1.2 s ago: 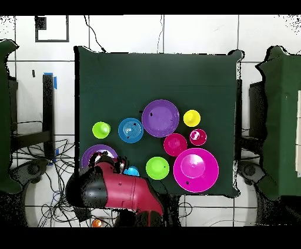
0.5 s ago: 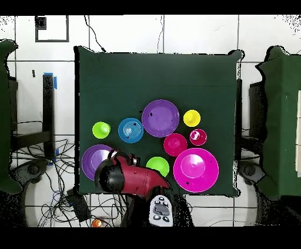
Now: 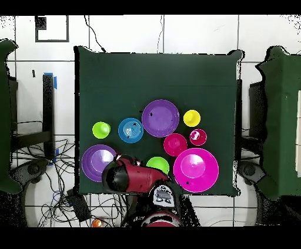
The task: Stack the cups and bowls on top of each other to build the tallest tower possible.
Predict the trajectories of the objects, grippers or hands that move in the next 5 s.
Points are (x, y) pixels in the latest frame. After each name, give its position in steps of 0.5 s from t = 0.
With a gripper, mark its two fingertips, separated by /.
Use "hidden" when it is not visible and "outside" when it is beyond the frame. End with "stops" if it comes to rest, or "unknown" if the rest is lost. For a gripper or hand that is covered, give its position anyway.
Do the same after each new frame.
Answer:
gripper: (127, 155)/(136, 158) (131, 157)/(139, 160) (131, 158)/(139, 160) (133, 159)/(141, 161) (137, 159)/(145, 161) (135, 162)/(143, 164) (134, 168)/(142, 169) (140, 168)/(148, 170) (145, 161)/(154, 163) (154, 159)/(163, 161) (160, 167)/(160, 167)

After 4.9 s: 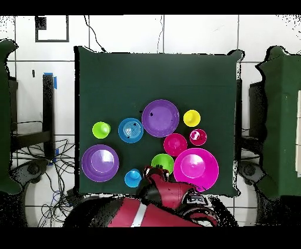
small green bowl: (163, 165) (161, 166) (159, 168) (159, 168) (159, 168) (159, 168) (159, 168) (159, 168) (159, 168) (157, 173) (159, 171)
gripper: (159, 166)/(160, 166) (159, 170)/(159, 170) (156, 168)/(161, 169) (154, 165)/(163, 166) (154, 156)/(163, 158) (148, 149)/(157, 151) (141, 149)/(150, 150) (139, 158)/(148, 159) (142, 168)/(151, 169) (147, 173)/(147, 173) (149, 170)/(149, 170)

